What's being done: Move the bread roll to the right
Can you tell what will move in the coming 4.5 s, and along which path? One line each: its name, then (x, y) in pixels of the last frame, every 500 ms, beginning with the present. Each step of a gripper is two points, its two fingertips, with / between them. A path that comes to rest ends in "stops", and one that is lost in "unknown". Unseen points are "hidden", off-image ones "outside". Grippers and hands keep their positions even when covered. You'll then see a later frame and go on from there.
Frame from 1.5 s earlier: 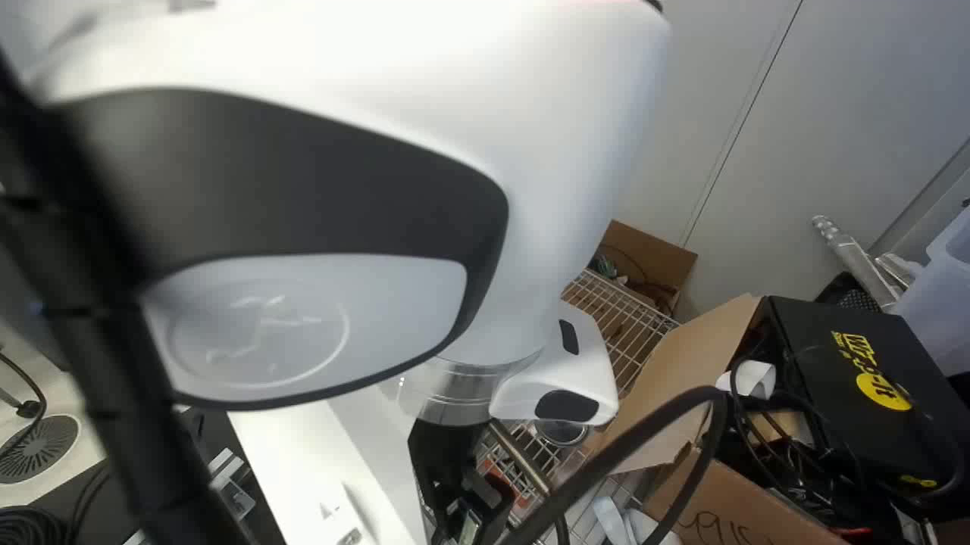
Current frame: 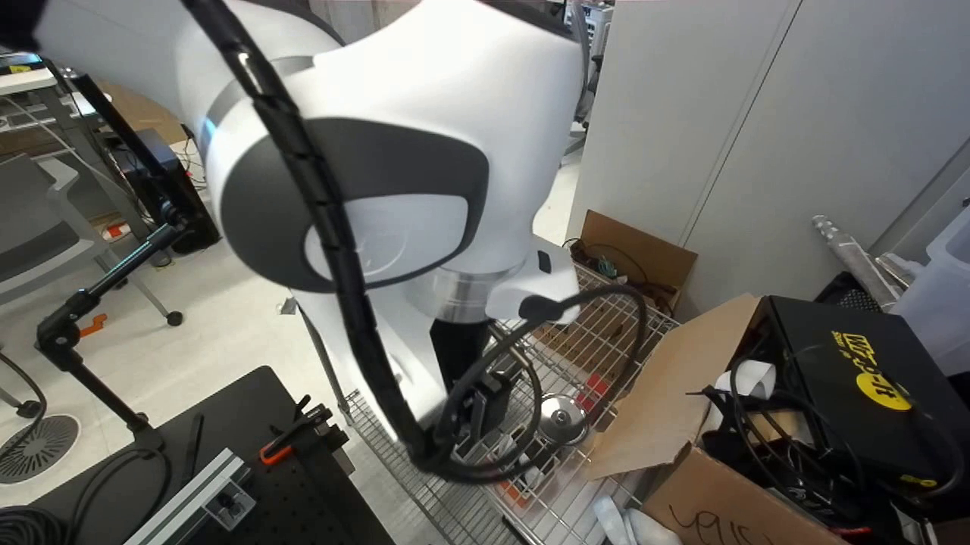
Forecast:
bread roll: hidden (474, 292) (474, 292) (474, 292) (474, 291) (474, 288) (503, 254) (557, 318) (552, 342) (542, 363)
gripper: (462, 432)/(411, 371) (441, 319)/(405, 283) (467, 317)/(441, 286) (478, 308)/(458, 277) (472, 305)/(457, 279) (468, 292)/(464, 283) (497, 259)/(495, 255) (549, 320)/(547, 315) (553, 352)/(549, 341) (540, 382)/(532, 350)

